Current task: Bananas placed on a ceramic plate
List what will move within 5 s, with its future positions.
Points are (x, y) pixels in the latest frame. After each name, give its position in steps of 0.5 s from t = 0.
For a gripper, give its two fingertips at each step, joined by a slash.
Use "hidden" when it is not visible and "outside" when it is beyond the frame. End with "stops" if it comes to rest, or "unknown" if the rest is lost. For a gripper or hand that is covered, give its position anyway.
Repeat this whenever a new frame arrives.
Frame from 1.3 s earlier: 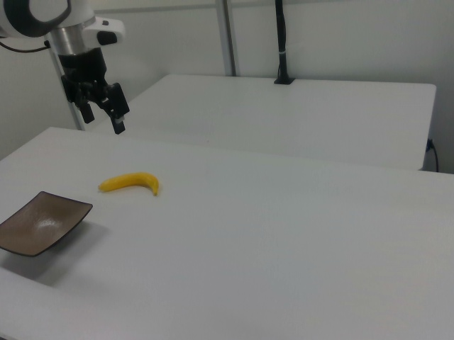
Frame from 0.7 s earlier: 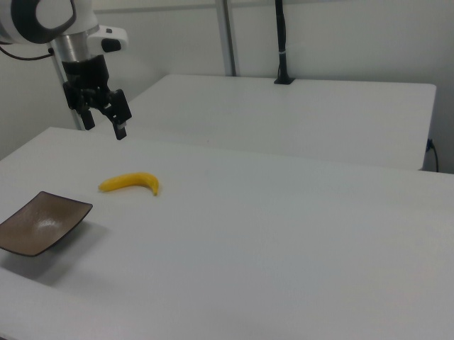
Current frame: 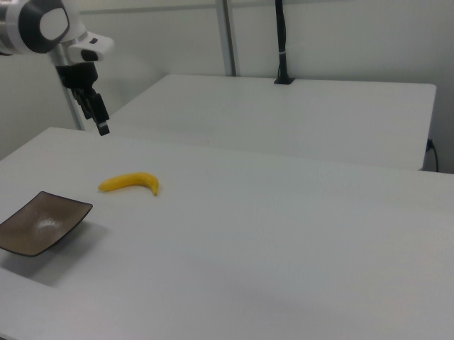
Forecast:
yellow banana: (131, 181) (131, 181) (131, 181) (131, 181) (132, 181) (132, 181) (132, 176) (124, 169) (91, 172) (59, 176) (33, 188)
gripper: (104, 133)/(92, 118) (93, 142)/(95, 123) (114, 163)/(120, 144) (131, 181)/(135, 161) (137, 189)/(140, 169) (139, 188)/(141, 174) (141, 184)/(141, 178) (135, 161)/(135, 154) (105, 141)/(104, 135) (66, 162)/(64, 159) (36, 195)/(33, 193)

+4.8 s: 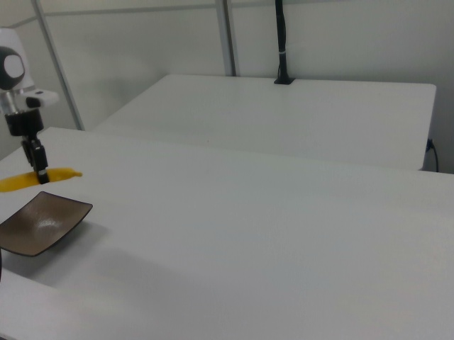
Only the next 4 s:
yellow banana: (38, 178) (26, 206) (30, 216) (36, 225) stops
gripper: (44, 184)/(42, 181) (29, 212)/(27, 210) (37, 222)/(35, 219) (42, 226)/(39, 223) (43, 218)/(38, 210) (47, 178)/(42, 168) (61, 137)/(51, 125) (109, 133)/(85, 121) (126, 125)/(94, 117)

